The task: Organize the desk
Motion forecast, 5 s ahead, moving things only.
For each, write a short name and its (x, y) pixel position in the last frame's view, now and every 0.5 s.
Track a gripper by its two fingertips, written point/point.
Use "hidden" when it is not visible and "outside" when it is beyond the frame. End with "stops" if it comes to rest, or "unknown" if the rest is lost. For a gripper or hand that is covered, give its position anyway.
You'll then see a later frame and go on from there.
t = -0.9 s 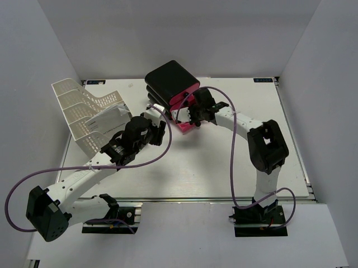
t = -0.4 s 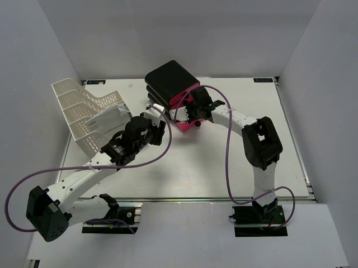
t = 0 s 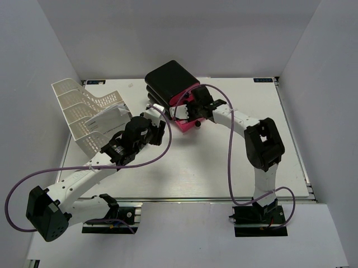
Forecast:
red pen: hidden (222, 117) (222, 117) (222, 117) hidden hidden (216, 111) hidden hidden hidden (192, 120)
robot's right gripper: (192, 112)/(191, 109) (220, 89)/(220, 89) (221, 111)/(231, 111) (222, 115)/(231, 117) (224, 116)/(231, 117) (228, 120)/(229, 120) (215, 110)/(215, 110) (197, 116)/(197, 116) (192, 114)/(192, 113) (191, 111)/(190, 109) (211, 110)/(211, 110)

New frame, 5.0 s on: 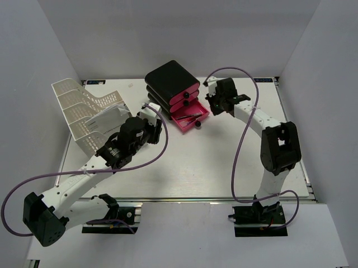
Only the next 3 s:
pink drawer with black knob: (190, 116) (190, 116) (189, 115) (186, 113) (182, 110) (179, 108) (178, 107)
robot's right gripper: (211, 110)/(211, 110) (208, 127)/(208, 127) (202, 121)/(202, 121) (195, 116)/(201, 119) (192, 110)/(197, 113) (188, 106)/(194, 112) (195, 113)/(204, 118)

